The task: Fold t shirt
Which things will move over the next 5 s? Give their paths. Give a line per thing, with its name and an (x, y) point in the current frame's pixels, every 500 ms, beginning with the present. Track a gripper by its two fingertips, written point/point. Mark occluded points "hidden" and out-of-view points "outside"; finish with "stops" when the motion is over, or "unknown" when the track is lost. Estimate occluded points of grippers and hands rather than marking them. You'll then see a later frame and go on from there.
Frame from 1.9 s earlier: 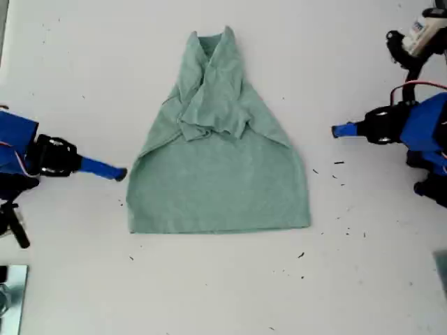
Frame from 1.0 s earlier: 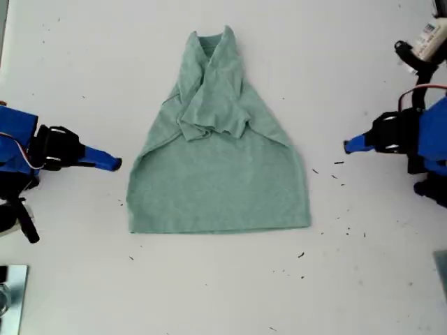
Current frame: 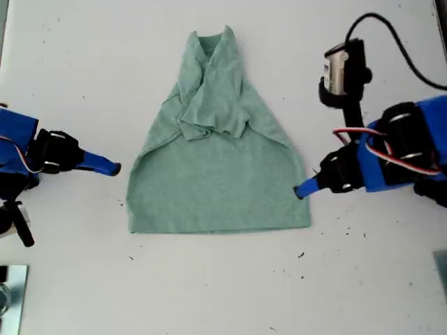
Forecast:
green t-shirt: (217, 158) (218, 158) (236, 162) (233, 162) (226, 163) (224, 163) (224, 163) (224, 163) (224, 163) (220, 164) (208, 165)
robot's left gripper: (117, 173)/(118, 173) (117, 173)/(118, 173) (117, 175)/(117, 175) (116, 179)/(116, 179) (115, 179)/(115, 179) (115, 179)/(116, 179) (99, 194)/(100, 194) (142, 231)/(142, 232) (144, 220)/(177, 226) (159, 228)/(171, 229) (135, 220)/(135, 220)
robot's right gripper: (337, 178)/(305, 187) (318, 194)/(301, 198) (331, 189)/(331, 189) (292, 193)/(292, 193) (259, 206)/(228, 219) (326, 167)/(310, 173) (350, 155)/(342, 158) (349, 148)/(344, 149) (348, 148)/(343, 149) (352, 159)/(348, 160) (358, 162)/(355, 162)

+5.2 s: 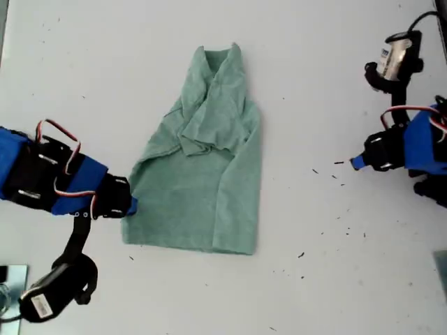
green t-shirt: (202, 166) (210, 161) (218, 156) (218, 156) (218, 156) (218, 156) (218, 156) (218, 156) (219, 166) (205, 174) (207, 125)
robot's left gripper: (137, 216)/(137, 216) (205, 225)/(206, 226) (201, 213)/(226, 221) (123, 199)/(126, 198) (108, 197)/(108, 197) (134, 219)/(138, 219) (174, 249)/(204, 262) (187, 232)/(206, 237) (196, 253)/(196, 254) (209, 257)/(209, 257) (189, 106)/(190, 106)
robot's right gripper: (358, 161)/(356, 162) (359, 162)/(357, 162) (359, 162)/(357, 163) (359, 162)/(357, 163) (360, 163)/(358, 164) (316, 189)/(307, 193) (279, 218)/(245, 235) (274, 225)/(248, 237) (268, 236)/(265, 237) (243, 206)/(241, 208) (232, 87)/(227, 88)

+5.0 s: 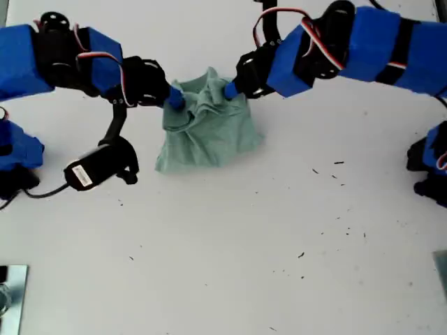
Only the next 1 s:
green t-shirt: (207, 125) (199, 111) (198, 105)
robot's left gripper: (189, 106)/(190, 106) (116, 48)/(124, 33) (117, 107)/(121, 100)
robot's right gripper: (232, 87)/(227, 88) (273, 42)/(259, 42) (332, 110)/(322, 110)

